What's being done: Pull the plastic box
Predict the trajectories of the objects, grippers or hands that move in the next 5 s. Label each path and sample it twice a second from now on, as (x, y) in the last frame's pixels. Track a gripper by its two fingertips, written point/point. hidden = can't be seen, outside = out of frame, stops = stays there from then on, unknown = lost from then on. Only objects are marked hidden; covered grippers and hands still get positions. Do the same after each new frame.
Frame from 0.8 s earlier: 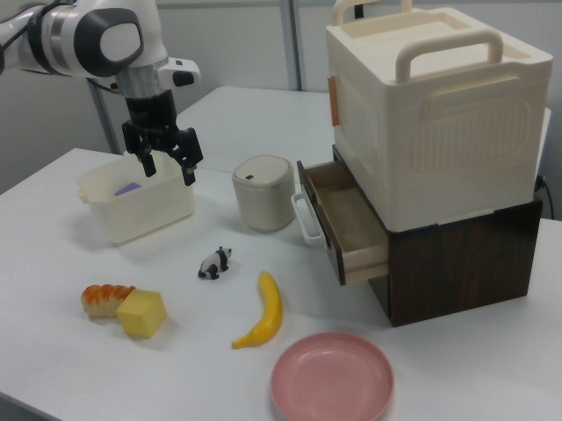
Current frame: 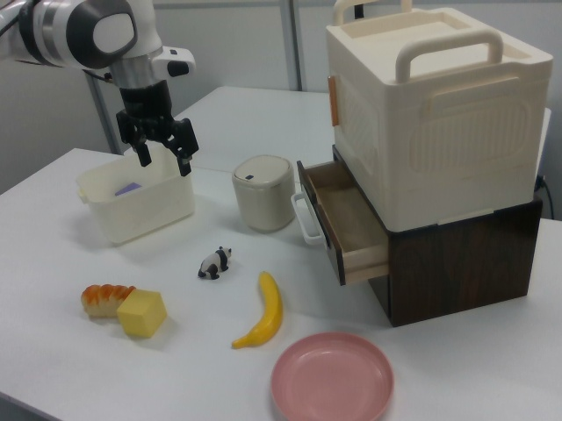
white plastic box: (137, 194) (137, 194) (137, 194) (137, 194) (137, 194) (137, 194) (137, 194) (137, 194) (136, 197) (137, 201) (139, 212)
gripper: (187, 175)/(151, 166) (183, 175)/(145, 163) (183, 177)/(145, 166) (184, 161)/(145, 153) (166, 144)/(126, 146) (160, 150)/(124, 163) (152, 166)/(119, 182) (154, 180)/(122, 197) (153, 194)/(120, 211) (151, 208)/(115, 223) (148, 216)/(110, 230)

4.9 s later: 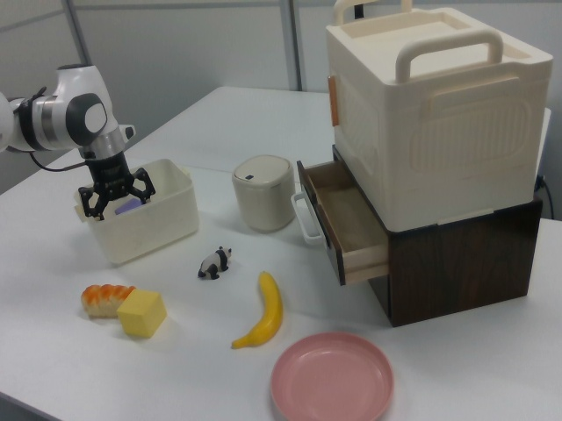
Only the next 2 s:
gripper: (148, 215)/(110, 229) (151, 226)/(112, 239) (144, 194)/(103, 208) (151, 174)/(106, 183) (158, 170)/(120, 168)

